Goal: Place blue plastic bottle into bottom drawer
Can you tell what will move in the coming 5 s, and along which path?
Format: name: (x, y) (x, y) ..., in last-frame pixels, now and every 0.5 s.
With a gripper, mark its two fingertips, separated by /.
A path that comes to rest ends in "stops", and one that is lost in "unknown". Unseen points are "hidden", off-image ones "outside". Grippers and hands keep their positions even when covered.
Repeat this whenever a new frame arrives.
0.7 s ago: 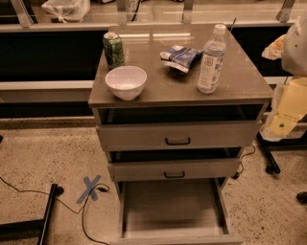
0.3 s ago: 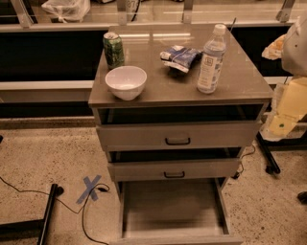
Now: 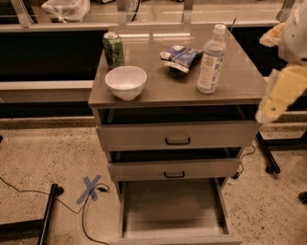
clear plastic bottle with white cap: (212, 61) (212, 61) (212, 61) (212, 61) (212, 61) (209, 61) (201, 60) (220, 48) (259, 76) (287, 106) (278, 115)
robot gripper with yellow fingers: (260, 119)/(261, 41) (249, 93)/(267, 23) (235, 77)/(262, 22) (220, 72)/(249, 33) (207, 77)/(232, 47) (197, 75)/(215, 51) (192, 68)/(198, 53) (210, 61)/(218, 42) (248, 90)/(257, 68) (275, 120)/(285, 96) (267, 126)/(278, 104)

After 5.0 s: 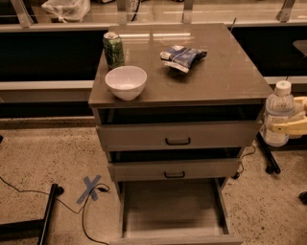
clear plastic bottle with white cap: (278, 115) (266, 161) (260, 179) (251, 181) (240, 186) (228, 191) (216, 197) (209, 202) (202, 207) (199, 209) (195, 212)
robot gripper with yellow fingers: (267, 126)/(278, 104) (258, 171)/(268, 152) (252, 188)/(263, 171) (243, 190)/(253, 173) (233, 194)/(241, 178) (221, 199)/(229, 184) (209, 204)/(216, 189) (202, 210)/(208, 195) (195, 215)/(201, 200) (192, 218)/(197, 202) (190, 220)/(193, 203)

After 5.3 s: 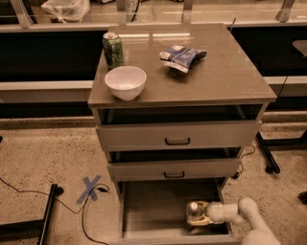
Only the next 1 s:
robot gripper with yellow fingers: (188, 222)/(191, 204) (193, 232)/(191, 197) (201, 234)/(197, 192)

